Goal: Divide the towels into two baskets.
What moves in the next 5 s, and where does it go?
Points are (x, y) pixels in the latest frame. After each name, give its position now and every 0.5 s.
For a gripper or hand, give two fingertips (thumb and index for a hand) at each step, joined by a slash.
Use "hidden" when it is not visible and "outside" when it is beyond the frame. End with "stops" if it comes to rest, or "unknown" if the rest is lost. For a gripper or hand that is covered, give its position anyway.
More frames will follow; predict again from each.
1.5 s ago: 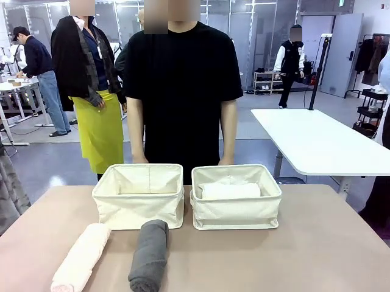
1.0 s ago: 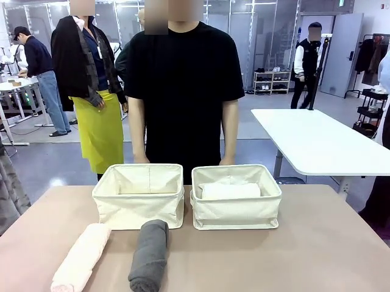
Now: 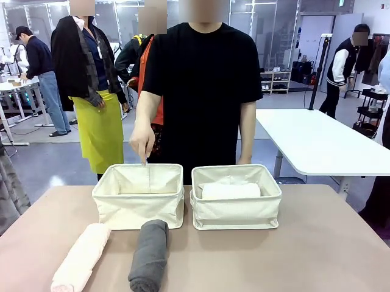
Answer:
human hand on the left: (149, 156)/(144, 165) (146, 158)/(141, 168) (143, 160)/(139, 171) (141, 161)/(137, 173) (141, 161)/(138, 174) (144, 160)/(141, 172) (147, 158)/(145, 171) (148, 160)/(145, 173) (149, 161)/(145, 174) stops
human hand on the right: (236, 172)/(241, 179) (228, 171)/(233, 179) (220, 171)/(224, 179) (215, 170)/(220, 179) (216, 170)/(221, 179) (218, 170)/(222, 179) (219, 170)/(224, 179) (221, 170)/(225, 178) stops
robot's left gripper: outside outside outside outside outside (49, 194)/(26, 206) (74, 221)/(49, 227) (86, 238)/(59, 241) (95, 256)/(70, 256) (92, 263)/(80, 263) (91, 263)/(79, 262)

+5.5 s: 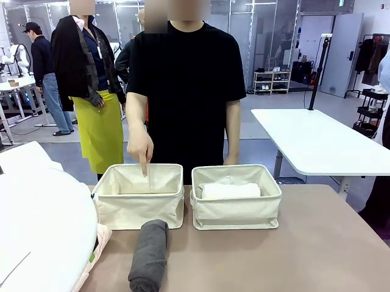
rolled pale pink towel: (82, 260) (74, 249) (67, 229) (75, 182) (105, 172) (113, 169) (120, 167) (129, 172) (135, 181) (141, 190) (143, 194)
human hand on the left: (149, 163)/(145, 176) (148, 163)/(144, 176) (147, 162)/(143, 176) (147, 162)/(144, 176) (148, 162)/(145, 176) (149, 152)/(146, 162) (153, 145)/(149, 153) (158, 151)/(153, 159) (161, 159)/(157, 167) (165, 168)/(160, 176) (166, 171)/(161, 179)
human hand on the right: (223, 169)/(227, 178) (223, 169)/(227, 178) (222, 169)/(227, 178) (222, 169)/(227, 178) (223, 169)/(227, 178) (226, 169)/(230, 178) (231, 170)/(235, 179) (235, 170)/(239, 179) (238, 171)/(242, 179) stops
robot's left gripper: (91, 263)/(79, 262) (82, 257)/(70, 254) (75, 234)/(66, 228) (82, 189)/(80, 179) (110, 180)/(113, 170) (116, 178)/(118, 168) (123, 175)/(126, 166) (138, 177)/(141, 168) (143, 181)/(147, 167) (144, 182)/(150, 165) (144, 183)/(151, 165)

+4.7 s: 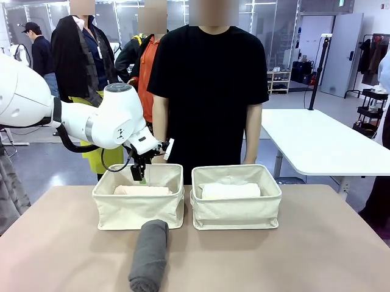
human hand on the left: (166, 172)/(161, 179) (166, 171)/(161, 179) (166, 171)/(161, 179) (165, 171)/(160, 179) (164, 171)/(159, 179) (163, 172)/(158, 179) (163, 172)/(158, 179) (167, 171)/(162, 179) (167, 170)/(162, 178) (163, 169)/(157, 177) (156, 168)/(151, 176)
human hand on the right: (241, 171)/(246, 179) (239, 171)/(243, 179) (236, 171)/(240, 179) (235, 170)/(239, 179) (233, 170)/(238, 179) (232, 169)/(236, 177) (229, 166)/(233, 174) (227, 152)/(229, 155) (233, 149)/(238, 162) (231, 154)/(238, 168) (228, 153)/(236, 167)
robot's left gripper: (144, 182)/(150, 164) (145, 183)/(151, 165) (145, 183)/(151, 165) (153, 180)/(156, 163) (115, 150)/(120, 143) (28, 158)/(54, 160) outside/(12, 188) outside outside outside outside/(4, 203)

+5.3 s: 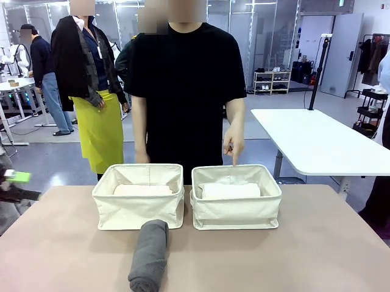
rolled dark gray towel: (149, 257) (149, 257) (149, 257) (149, 257) (149, 257) (149, 257) (150, 257) (152, 258) (154, 257) (154, 249) (162, 232)
robot's left gripper: (32, 181)/(41, 197) (99, 189)/(90, 206) (112, 198)/(99, 214) (127, 210)/(108, 227) (150, 228)/(121, 244) (160, 247)/(128, 255) (165, 251)/(134, 257) (166, 258)/(143, 262) (164, 258)/(148, 261) (164, 249)/(149, 250) (168, 230)/(154, 226)

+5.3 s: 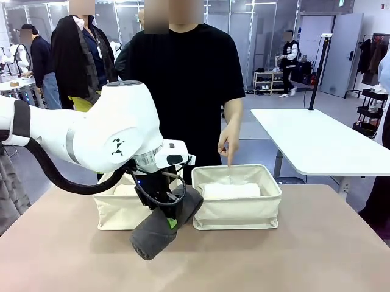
rolled dark gray towel: (166, 223) (168, 218) (199, 176) (222, 172) (227, 172) (227, 184) stops
human hand on the right: (219, 152)/(229, 167) (219, 151)/(229, 166) (220, 151)/(230, 166) (220, 152)/(229, 166) (219, 155)/(227, 168) (218, 165)/(223, 174) (218, 170)/(223, 178) stops
robot's left gripper: (174, 225)/(162, 219) (174, 223)/(163, 215) (199, 182)/(198, 170) (222, 177)/(222, 168) (226, 177)/(224, 168) (228, 179)/(225, 162) (229, 179)/(225, 162) (229, 179)/(225, 162) (229, 179)/(225, 162) (229, 177)/(225, 160) (227, 159)/(216, 148)

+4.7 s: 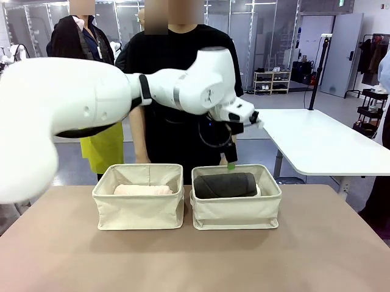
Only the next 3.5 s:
human hand on the left: (151, 170)/(146, 178) (151, 170)/(146, 178) (151, 170)/(146, 178) (150, 170)/(145, 178) (147, 170)/(142, 178) (143, 171)/(138, 179) stops
human hand on the right: (219, 170)/(223, 179) (217, 170)/(222, 178) (215, 169)/(220, 178) (213, 169)/(218, 178) (210, 169)/(214, 178) (206, 170)/(211, 178) stops
robot's left gripper: (232, 168)/(225, 152) (210, 161)/(197, 155) (125, 160)/(121, 165) (57, 175)/(55, 185) outside outside outside outside

